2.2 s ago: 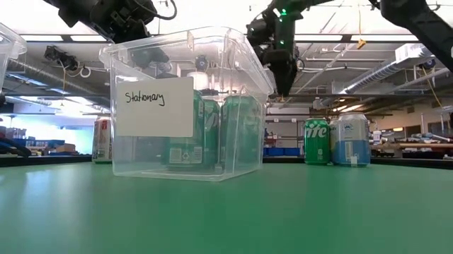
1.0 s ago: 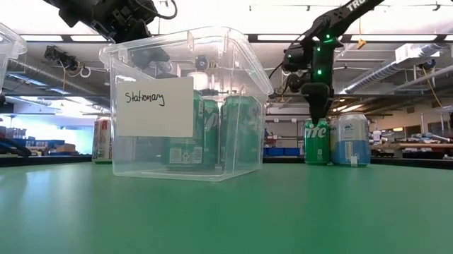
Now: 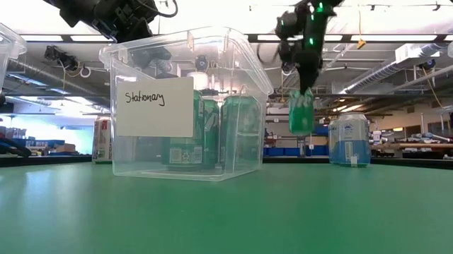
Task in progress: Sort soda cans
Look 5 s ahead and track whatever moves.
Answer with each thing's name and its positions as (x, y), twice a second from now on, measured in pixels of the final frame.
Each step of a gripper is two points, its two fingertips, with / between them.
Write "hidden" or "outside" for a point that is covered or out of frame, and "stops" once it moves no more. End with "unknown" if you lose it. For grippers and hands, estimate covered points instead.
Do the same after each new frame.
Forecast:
green Sprite can: (302, 112) (277, 99) (252, 85) (232, 80) (230, 107) (227, 121) (226, 126) (224, 129) (232, 130) (236, 130) (236, 130)
clear bin labeled Stationary: (188, 105) (188, 105) (188, 105) (188, 105) (191, 106) (193, 106) (193, 106) (193, 106) (199, 106) (203, 106) (203, 106)
robot's left gripper: (171, 55)/(171, 54) (172, 58)/(172, 58) (172, 58)/(171, 58) (169, 61)/(169, 61) (169, 61)/(169, 61) (167, 61)/(167, 61) (167, 61)/(167, 61) (171, 51)/(170, 51) (175, 37)/(175, 36) (175, 43)/(175, 42) (142, 56)/(142, 56)
robot's right gripper: (301, 91)/(304, 91) (273, 32)/(276, 39) (246, 11)/(246, 26) (244, 53)/(244, 65) (240, 86)/(240, 92) (240, 88)/(239, 95) (230, 37)/(229, 56) (223, 24)/(223, 36) (259, 52)/(259, 52) (263, 22)/(262, 25) (231, 26)/(231, 28)

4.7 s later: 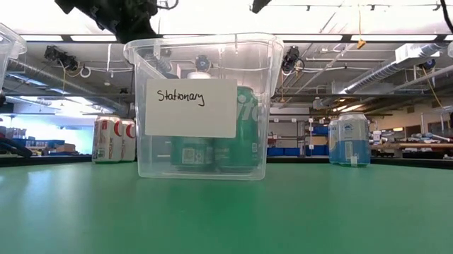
clear unlabeled plastic bin: (8, 51) (8, 51) (8, 51) (8, 51) (8, 51) (10, 54) (19, 69) (29, 87) (35, 97) stops
robot's left gripper: (169, 54)/(169, 54) (120, 66)/(120, 66) (71, 41)/(71, 41) outside (47, 29)/(47, 29) outside (45, 74)/(45, 74) (95, 42)/(95, 42) (122, 50)/(122, 50) (139, 72)/(139, 71) (132, 105)/(136, 106)
robot's right gripper: (253, 9)/(253, 12) (226, 40)/(227, 43) (227, 59)/(227, 61) (225, 57)/(225, 59) (226, 58)/(225, 59) (226, 59)/(226, 60) (226, 59)/(226, 61) (226, 58)/(226, 60) (225, 53)/(224, 56) (222, 47)/(221, 49) (222, 48)/(221, 51)

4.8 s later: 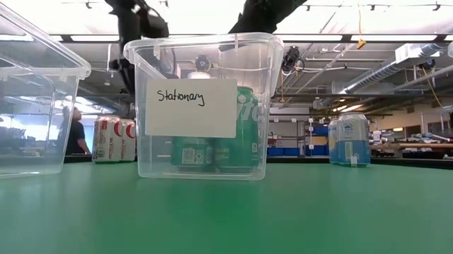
silver Diet Coke can: (125, 140) (125, 140) (125, 140) (126, 140) (128, 140) (128, 140) (129, 140) (137, 134) (173, 93) (185, 76) (176, 54)
robot's left gripper: (134, 96)/(136, 96) (127, 110)/(134, 112) (118, 117)/(127, 119) (120, 122)/(130, 124) (121, 120)/(130, 121) (121, 119)/(131, 122) (121, 128)/(130, 131) (130, 121)/(137, 123) (156, 91)/(162, 91) (169, 73)/(174, 71) (172, 45)/(178, 34)
robot's right gripper: (221, 46)/(220, 49) (224, 51)/(223, 54) (225, 50)/(223, 53) (226, 51)/(224, 54) (226, 51)/(224, 54) (227, 46)/(224, 51) (229, 44)/(224, 50) (231, 51)/(229, 54) (232, 31)/(232, 32) (233, 21)/(233, 21) (242, 17)/(242, 17)

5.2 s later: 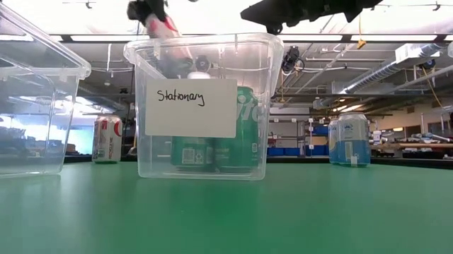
clear unlabeled plastic bin: (35, 97) (35, 97) (35, 97) (34, 98) (31, 99) (29, 100) (27, 101) stops
robot's left gripper: (154, 35)/(161, 22) (110, 10)/outside outside outside outside outside outside outside outside outside (13, 59)/(13, 59)
robot's right gripper: (241, 15)/(241, 15) (240, 12)/(240, 12) (240, 12)/(240, 12) (240, 5)/(240, 5) (240, 5)/(240, 5) outside stops

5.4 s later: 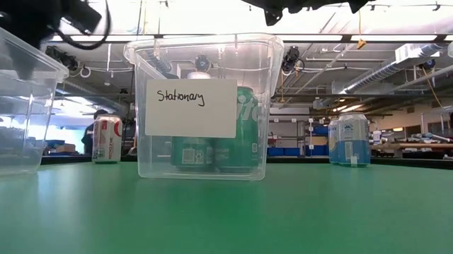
clear unlabeled plastic bin: (26, 102) (45, 99) (56, 97) stops
silver Diet Coke can: hidden (29, 125) (39, 125) (45, 125) stops
robot's left gripper: (27, 79)/(27, 79) (96, 86)/(96, 86) (125, 86)/(125, 86) (128, 70)/(128, 70) (126, 90)/(127, 90) (117, 108)/(126, 111) (112, 113)/(124, 115) (104, 121)/(116, 121) (106, 114)/(118, 113) (107, 113)/(117, 112) (101, 122)/(112, 122)
robot's right gripper: outside outside outside outside outside (243, 5)/(243, 6) (245, 9)/(244, 10) (246, 12)/(245, 13) stops

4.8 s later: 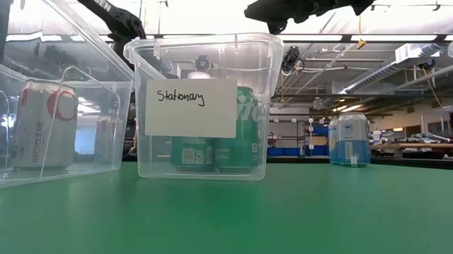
silver Diet Coke can: (107, 139) (116, 139) (122, 140) (121, 140) (120, 140) (121, 140) stops
robot's left gripper: (104, 116)/(115, 115) (105, 128)/(116, 129) (113, 126)/(123, 127) (111, 124)/(121, 124) (109, 123)/(119, 123) (110, 123)/(120, 123) (113, 124)/(123, 123) (114, 124)/(124, 123) (113, 123)/(123, 124) (112, 123)/(118, 123) (106, 122)/(116, 123)

